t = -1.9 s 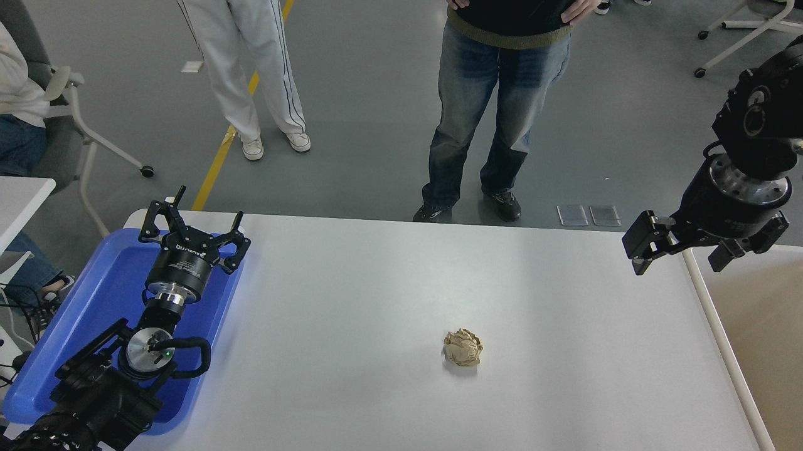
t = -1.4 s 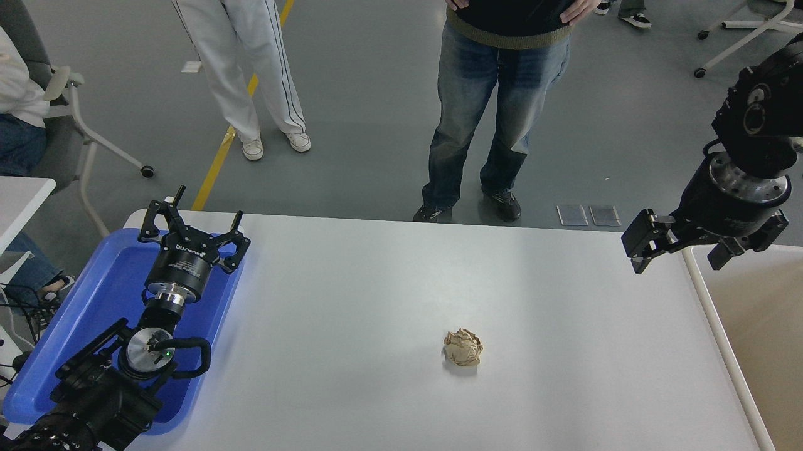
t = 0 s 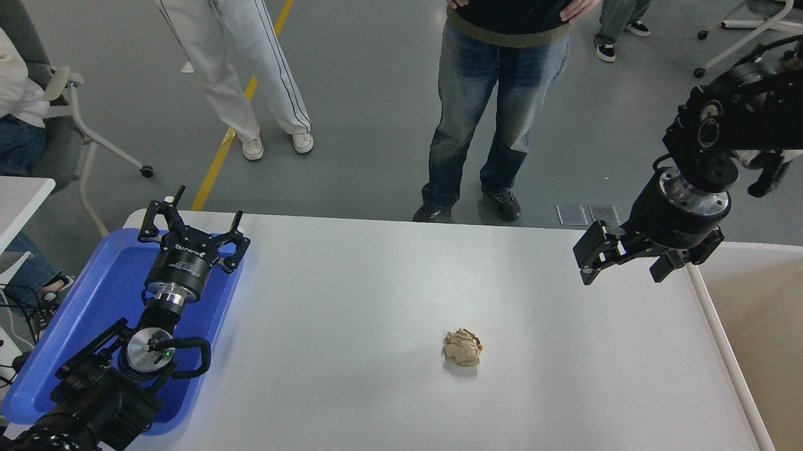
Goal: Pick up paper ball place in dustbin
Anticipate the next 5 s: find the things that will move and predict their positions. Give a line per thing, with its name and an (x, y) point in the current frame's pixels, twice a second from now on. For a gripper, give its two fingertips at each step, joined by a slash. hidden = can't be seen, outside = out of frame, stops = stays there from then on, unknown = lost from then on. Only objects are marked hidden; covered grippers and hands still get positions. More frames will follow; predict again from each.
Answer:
robot's right gripper: (590, 277)/(654, 276) (545, 297)/(602, 297) (500, 298)/(552, 297) (449, 325)/(497, 312) (448, 321)/(494, 305) (453, 327)/(498, 316) (452, 340)/(497, 331) (448, 347)/(491, 341) (449, 346)/(484, 342) (465, 351)/(466, 351) (463, 357)/(463, 357)

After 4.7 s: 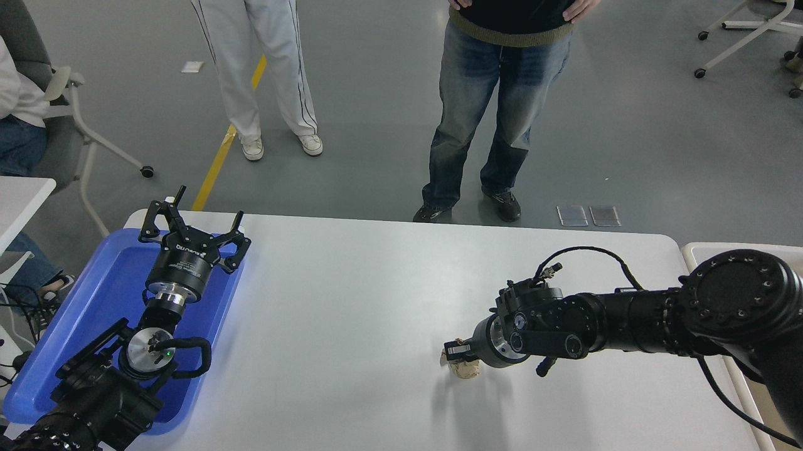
crumpled brown paper ball: (463, 360) (463, 359) (478, 345) (533, 283) (562, 240) (587, 217) (667, 207) (760, 210) hidden hidden hidden
robot's right gripper: (466, 356)/(466, 356) (459, 356)/(459, 356) (480, 345)/(480, 345) (538, 283)/(538, 283) (561, 230)/(561, 230) (578, 211)/(578, 211) (661, 203)/(661, 203) (791, 215)/(791, 215) outside outside outside

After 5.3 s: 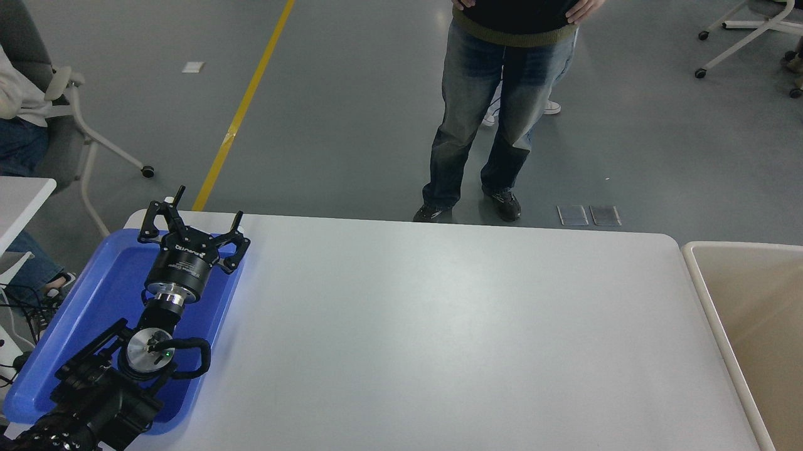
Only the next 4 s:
robot's right gripper: outside outside outside outside outside outside outside outside/(768, 241) (739, 189)/(682, 218)

